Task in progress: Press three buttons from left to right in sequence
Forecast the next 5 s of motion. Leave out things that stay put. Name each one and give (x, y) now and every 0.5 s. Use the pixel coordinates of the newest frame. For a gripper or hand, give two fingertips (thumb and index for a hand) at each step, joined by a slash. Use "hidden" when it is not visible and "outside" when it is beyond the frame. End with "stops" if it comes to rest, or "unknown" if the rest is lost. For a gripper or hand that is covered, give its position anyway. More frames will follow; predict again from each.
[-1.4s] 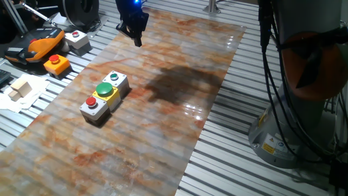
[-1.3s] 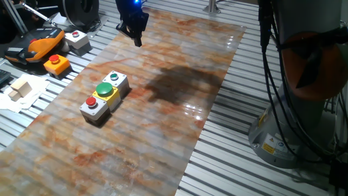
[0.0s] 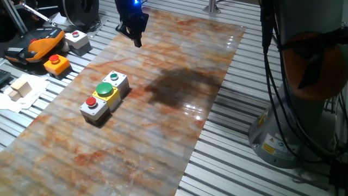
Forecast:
black two-finger gripper: (138, 47)/(140, 46) (138, 47)/(140, 46) (138, 48)/(141, 47) (137, 48)/(140, 47) (131, 50)/(135, 47) (124, 52)/(131, 48) (119, 55)/(127, 49) (115, 60)/(125, 52) (112, 64)/(125, 54) (111, 68)/(125, 56) (112, 70)/(126, 58)

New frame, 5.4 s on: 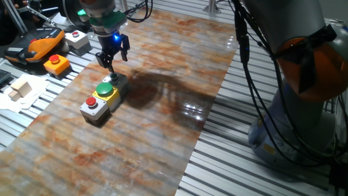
black two-finger gripper: (113, 73)/(126, 61) (113, 75)/(126, 63) (113, 76)/(127, 64) (114, 77)/(127, 65) (114, 77)/(128, 65) (114, 77)/(128, 65) (112, 72)/(125, 62) (111, 67)/(119, 61) (111, 66)/(116, 63) stops

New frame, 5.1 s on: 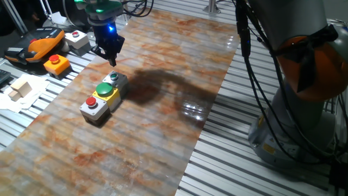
black two-finger gripper: (113, 66)/(115, 65) (102, 70)/(104, 68) (101, 78)/(104, 77) (101, 83)/(103, 81) (102, 85)/(104, 83) (102, 85)/(104, 83) (102, 85)/(104, 83) (99, 82)/(102, 81) (98, 81)/(100, 80) (99, 83)/(101, 82) (101, 87)/(104, 85)

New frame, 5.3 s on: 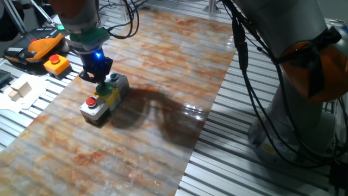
black two-finger gripper: (102, 89)/(105, 88) (104, 91)/(107, 89) (102, 87)/(105, 85) (98, 79)/(100, 77) (94, 74)/(97, 72) (95, 71)/(97, 69) (97, 70)/(100, 69) (97, 71)/(100, 69) (95, 75)/(97, 73) (92, 82)/(95, 81) (90, 91)/(93, 89)
human hand: outside outside outside outside (87, 96)/(97, 98) (87, 98)/(96, 100) (66, 91)/(74, 94) outside outside outside outside

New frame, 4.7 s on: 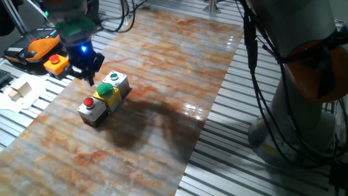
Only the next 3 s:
black two-finger gripper: (91, 85)/(94, 84) (89, 94)/(92, 92) (89, 100)/(91, 99) (89, 103)/(91, 102) (89, 101)/(92, 100) (90, 87)/(93, 86) (93, 83)/(95, 81)

